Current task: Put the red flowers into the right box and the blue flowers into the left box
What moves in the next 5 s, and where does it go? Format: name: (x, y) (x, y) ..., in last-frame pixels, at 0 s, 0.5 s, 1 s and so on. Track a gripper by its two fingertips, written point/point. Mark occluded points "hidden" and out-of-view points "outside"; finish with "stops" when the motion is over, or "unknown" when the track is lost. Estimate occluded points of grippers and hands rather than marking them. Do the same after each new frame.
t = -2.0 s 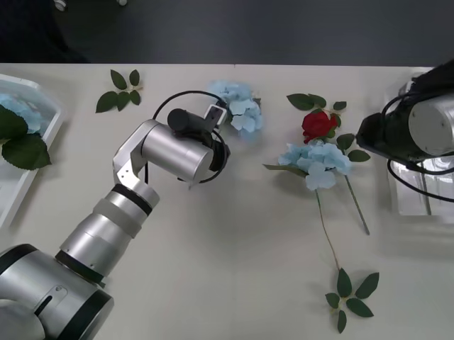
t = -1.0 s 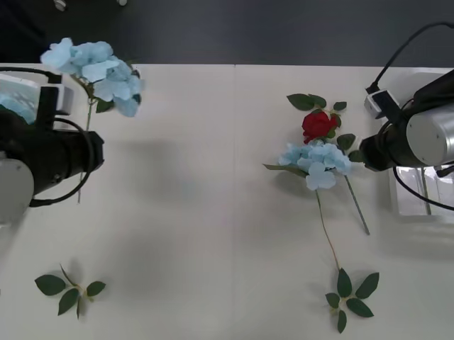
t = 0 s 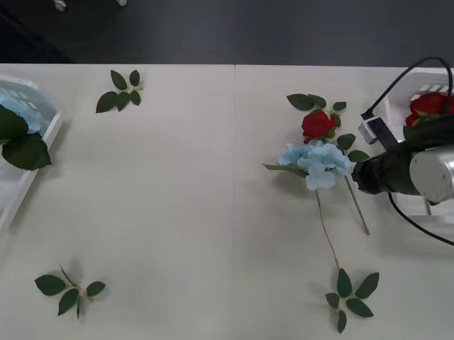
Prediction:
red rose: (336, 154) (336, 154) (336, 154) (336, 154) (336, 154) (336, 154) (330, 156) (359, 127) hidden hidden hidden
left gripper: outside outside outside outside outside (57, 145)/(87, 145) (86, 150)/(121, 155) (96, 156)/(129, 177) (89, 153)/(116, 183) (81, 148)/(101, 185) (72, 143)/(85, 187)
right gripper: (354, 182)/(370, 172) (341, 189)/(359, 179) (340, 193)/(358, 183) (339, 195)/(358, 185) (339, 196)/(358, 187) (336, 198)/(357, 189) (342, 198)/(349, 194) (372, 171)/(377, 169) outside outside outside

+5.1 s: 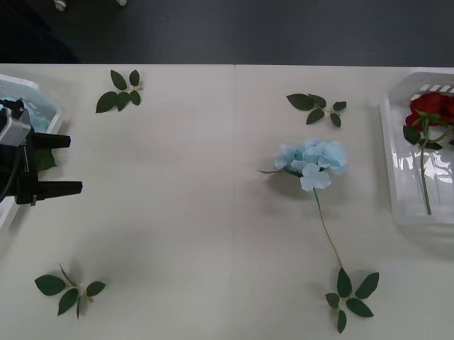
blue hydrangea flower: (312, 178) (312, 178) (312, 178) (312, 178) (312, 178) (312, 178) (312, 178) (311, 179) (316, 173) (342, 142) (367, 111)
left gripper: (70, 142)/(82, 187) (66, 139)/(78, 185) (62, 137)/(74, 183) (57, 135)/(70, 181) stops
right gripper: outside outside outside (362, 181)/(390, 181) (323, 199)/(352, 198) (308, 207)/(338, 205) (306, 215)/(334, 211) (310, 214)/(327, 211) (320, 206)/(324, 204) (341, 180)/(345, 178) (362, 153)/(365, 152)

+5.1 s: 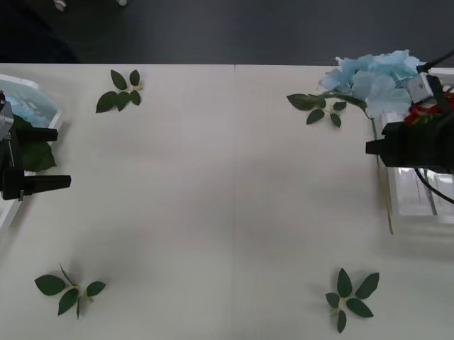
blue hydrangea flower: (372, 105) (358, 67) (340, 39) (295, 35) (217, 44) (150, 54) (148, 57) (148, 57) (117, 50) (87, 44) (55, 35)
left gripper: (57, 135)/(70, 181) (69, 128)/(83, 174) (89, 124)/(102, 167) (121, 125)/(130, 167) (153, 132)/(159, 176) (179, 132)/(185, 176) (190, 140)/(196, 174) (193, 160)/(194, 164) (164, 153)/(165, 158) (134, 146)/(136, 151) (111, 141)/(112, 146)
right gripper: (366, 148)/(370, 147) (337, 114)/(340, 112) (306, 89)/(309, 87) (263, 89)/(266, 86) (208, 99)/(211, 96) (162, 111)/(164, 108) (158, 116)/(160, 113) (158, 115)/(160, 112) (218, 98)/(223, 98) (277, 81)/(286, 84) (333, 75)/(347, 81)

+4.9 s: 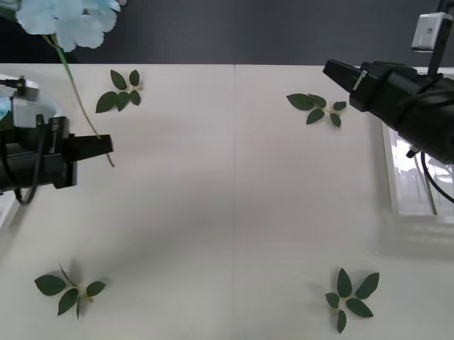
blue hydrangea flower: (62, 39) (23, 21) (0, 10) hidden hidden hidden hidden hidden hidden hidden hidden
left gripper: (111, 141)/(112, 146) outside outside outside outside outside outside (0, 147)/(5, 192) (11, 142)/(20, 187) (34, 137)/(39, 183) (60, 132)/(57, 179)
right gripper: (325, 67)/(337, 73) (368, 110)/(388, 114) (392, 142)/(416, 142) (388, 160)/(409, 151) (384, 186)/(397, 160) (381, 212)/(385, 170) (381, 238)/(377, 182) (378, 232)/(375, 174) (376, 228)/(375, 170) stops

